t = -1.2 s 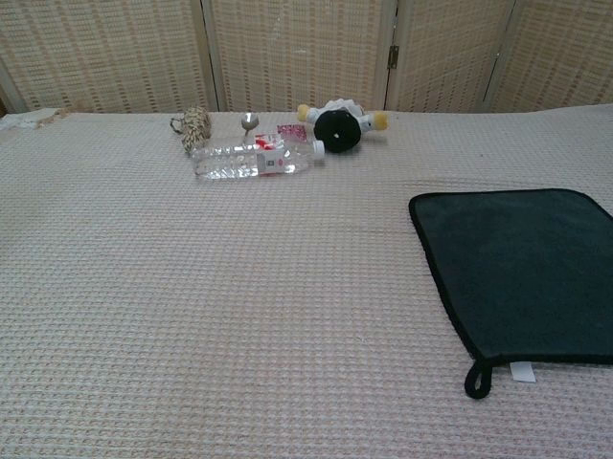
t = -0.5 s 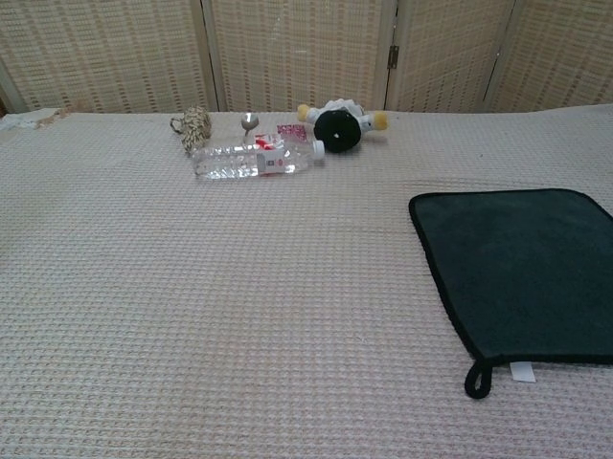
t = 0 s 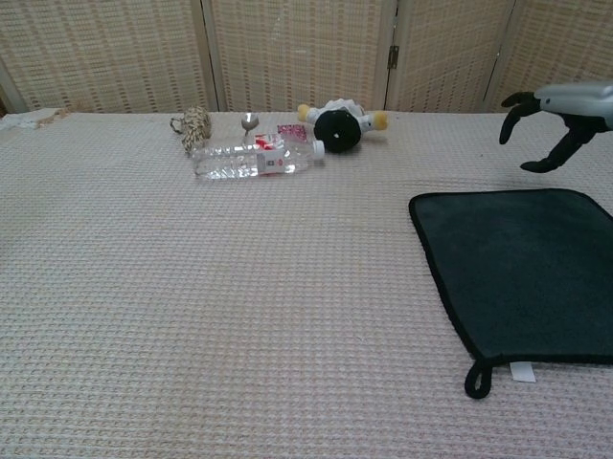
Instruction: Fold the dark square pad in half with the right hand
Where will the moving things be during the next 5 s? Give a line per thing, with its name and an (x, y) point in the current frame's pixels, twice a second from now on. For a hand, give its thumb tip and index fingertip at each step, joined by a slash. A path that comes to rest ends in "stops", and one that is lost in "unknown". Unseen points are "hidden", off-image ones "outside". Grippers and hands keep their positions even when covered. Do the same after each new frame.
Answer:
dark square pad with yellow underside: (538, 273) (538, 273) (538, 273) (538, 273) (538, 270) (538, 270) (541, 278) (548, 292) (552, 301) (554, 305) (555, 306)
right robot hand: (522, 166)/(502, 142) (490, 190)/(479, 177) (487, 203)/(478, 191) (494, 204)/(486, 191) (506, 200)/(498, 190) (504, 201)/(497, 190) (523, 222)/(515, 211) (565, 266)/(558, 257) (585, 295)/(578, 285) (605, 313)/(598, 304) (603, 302)/(552, 289)

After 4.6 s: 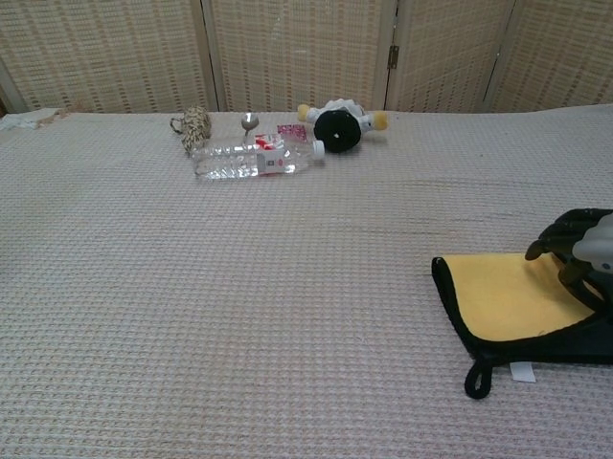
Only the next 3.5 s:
right robot hand: (610, 317)/(602, 308) (601, 298)/(539, 284) (611, 241)/(557, 203) (581, 250)/(537, 230) (579, 258)/(556, 249) (606, 280)/(603, 265) outside outside

